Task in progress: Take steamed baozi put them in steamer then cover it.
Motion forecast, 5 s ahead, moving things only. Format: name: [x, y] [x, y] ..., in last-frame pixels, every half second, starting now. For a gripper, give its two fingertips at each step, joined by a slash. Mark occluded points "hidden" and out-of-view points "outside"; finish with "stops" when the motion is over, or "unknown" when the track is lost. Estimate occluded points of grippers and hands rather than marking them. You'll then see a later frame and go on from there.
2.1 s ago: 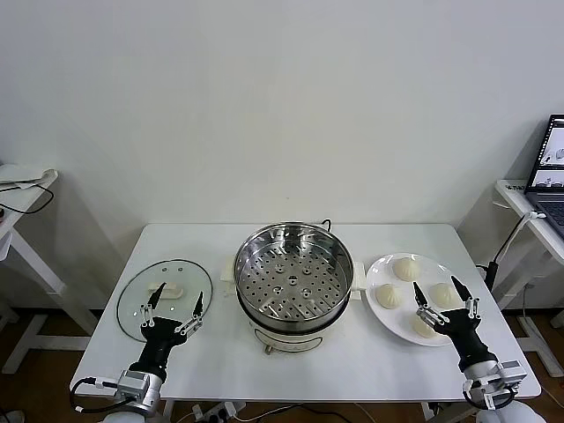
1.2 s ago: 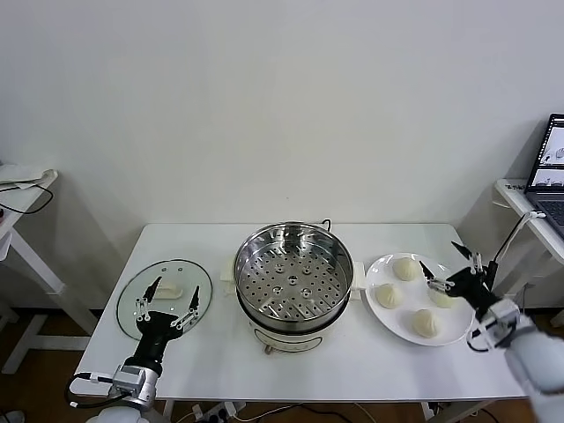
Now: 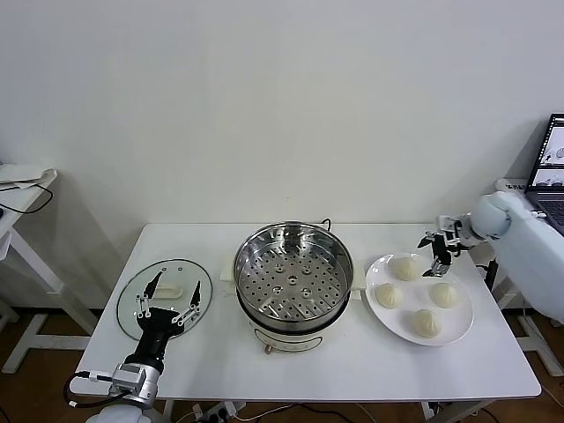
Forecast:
white baozi: [406, 269] [406, 268] [406, 268] [405, 268] [409, 262] [411, 237] [375, 206] [326, 216] [305, 232] [295, 244] [293, 250]
robot's left gripper: [158, 273]/[199, 282] [158, 274]/[198, 282] [159, 274]/[199, 283] [159, 273]/[200, 282] [159, 272]/[200, 280] [155, 274]/[196, 283] [148, 275]/[190, 283] [138, 276]/[180, 284] [128, 276]/[171, 283] stops
robot's right gripper: [423, 249]/[426, 277] [416, 253]/[421, 280] [412, 255]/[417, 281] [411, 258]/[416, 279] [413, 256]/[418, 277] [408, 220]/[420, 242] [364, 196]/[387, 214] [311, 211]/[340, 218] [290, 231]/[317, 233] [289, 241]/[315, 244] [286, 246]/[314, 249]

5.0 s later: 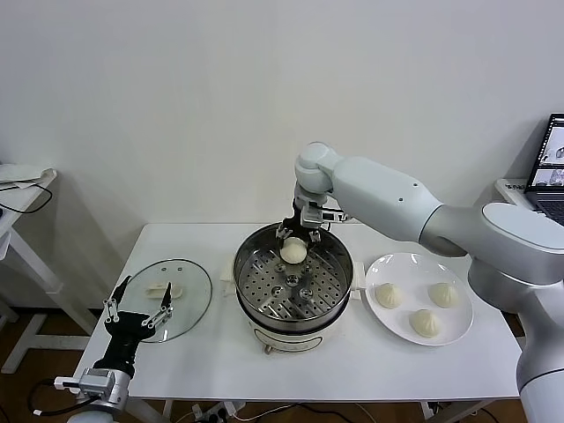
white baozi: [389, 295] [389, 295] [389, 295] [389, 295] [389, 295] [389, 295] [389, 295] [389, 295] [389, 294] [392, 268] [361, 250]
robot's left gripper: [127, 276]/[169, 283] [130, 278]/[172, 285] [138, 277]/[180, 285] [144, 280]/[185, 288] [149, 280]/[189, 289] [151, 283]/[191, 292] [152, 283]/[192, 292] [150, 282]/[190, 291] [151, 280]/[191, 290] [149, 277]/[190, 287] [143, 273]/[186, 283]
robot's right gripper: [286, 246]/[314, 249] [291, 228]/[323, 237] [356, 210]/[383, 234] [394, 253]/[410, 283] [402, 275]/[412, 304] [396, 278]/[403, 306] [390, 279]/[398, 307] [391, 283]/[397, 307] [393, 284]/[399, 306] [404, 257]/[411, 281] [364, 234]/[369, 260]

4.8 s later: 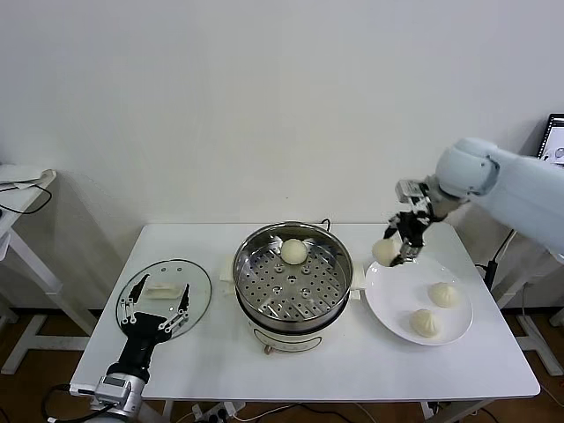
white baozi: [387, 252] [323, 246] [280, 260] [268, 271] [263, 275] stops
robot's left gripper: [145, 275]/[188, 285] [139, 271]/[182, 280] [134, 271]/[178, 280] [132, 272]/[175, 281] [134, 273]/[177, 282] [139, 274]/[182, 284] [143, 275]/[186, 285] stops
robot's right gripper: [386, 239]/[393, 264] [326, 233]/[331, 260] [285, 248]/[289, 272] [268, 257]/[271, 281] [278, 245]/[284, 275] [362, 237]/[371, 268] [426, 277]/[437, 309] [436, 299]/[446, 330] [430, 307]/[438, 338] [426, 311]/[432, 336] [432, 302]/[438, 326]

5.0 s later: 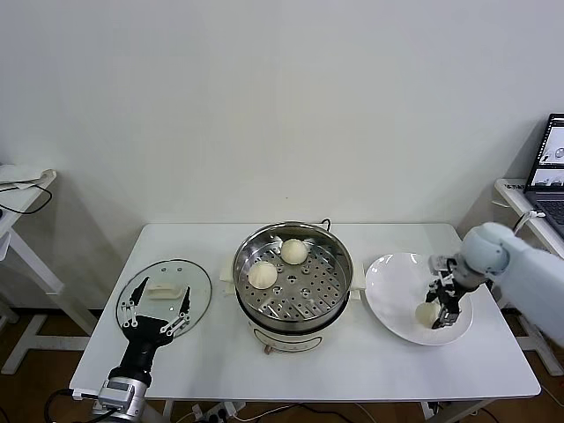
white baozi: [429, 314] [428, 257] [372, 220] [328, 240] [302, 265] [291, 289] [285, 301] stops
robot's left gripper: [145, 278]/[188, 288] [145, 275]/[188, 286] [139, 276]/[182, 286] [136, 276]/[179, 286] [132, 277]/[175, 286] [131, 278]/[174, 287] [130, 277]/[173, 286] [130, 278]/[172, 287] [131, 277]/[174, 286] [139, 275]/[182, 285] [142, 276]/[186, 286]
robot's right gripper: [432, 302]/[438, 326] [426, 244]/[439, 269] [364, 210]/[389, 230] [313, 230]/[342, 237] [292, 261]/[321, 264] [281, 288]/[310, 288] [275, 300]/[304, 300] [271, 296]/[308, 298] [323, 253]/[356, 271] [416, 257]/[438, 287] [455, 268]/[469, 298]

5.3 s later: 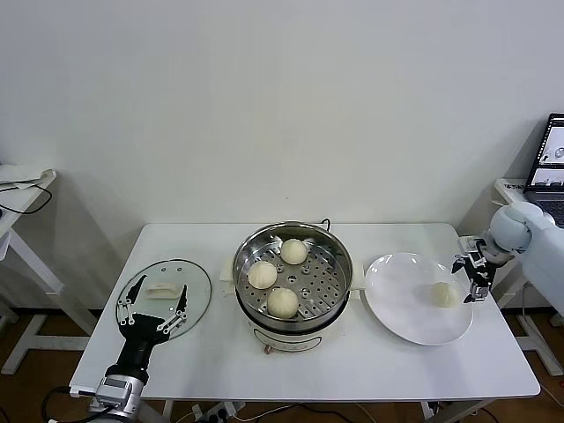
white baozi: [444, 294] [444, 294] [444, 294] [446, 290] [442, 274] [410, 252] [355, 244] [327, 252] [321, 265] [315, 276] [314, 280]
robot's left gripper: [142, 276]/[185, 286] [141, 277]/[184, 287] [141, 277]/[184, 287] [142, 277]/[184, 286] [141, 275]/[184, 285] [140, 272]/[184, 282] [134, 270]/[178, 279] [127, 269]/[171, 277] stops
robot's right gripper: [459, 272]/[470, 302] [449, 279]/[458, 308] [444, 282]/[452, 309] [446, 282]/[453, 306] [449, 264]/[456, 289] [414, 242]/[420, 269] [359, 227]/[364, 255] [323, 243]/[328, 270] [319, 255]/[324, 281] [318, 261]/[322, 287] [316, 263]/[322, 291]

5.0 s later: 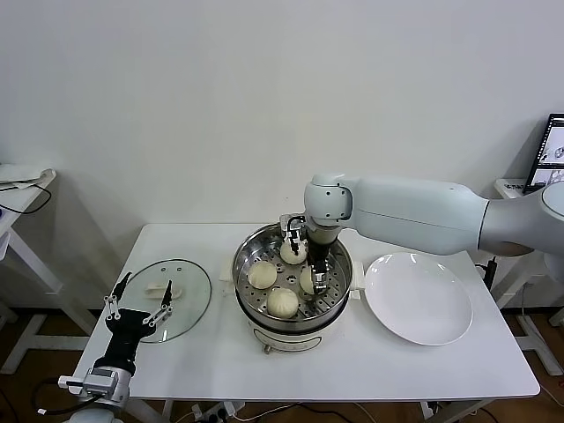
robot's left gripper: [127, 272]/[170, 281] [129, 272]/[172, 281] [126, 269]/[169, 277] [123, 259]/[168, 266] [122, 255]/[167, 262] [127, 253]/[171, 260] [131, 264]/[172, 275] [139, 276]/[164, 295] [150, 282]/[161, 302] [151, 274]/[158, 295] [156, 267]/[161, 287]
robot's right gripper: [316, 263]/[322, 291] [326, 251]/[332, 282] [358, 232]/[360, 266] [400, 196]/[386, 227] [429, 165]/[399, 188] [464, 199]/[425, 207] [471, 253]/[431, 251] [466, 268]/[428, 264] [463, 271]/[426, 265] [461, 273]/[424, 267] [461, 275]/[423, 270]

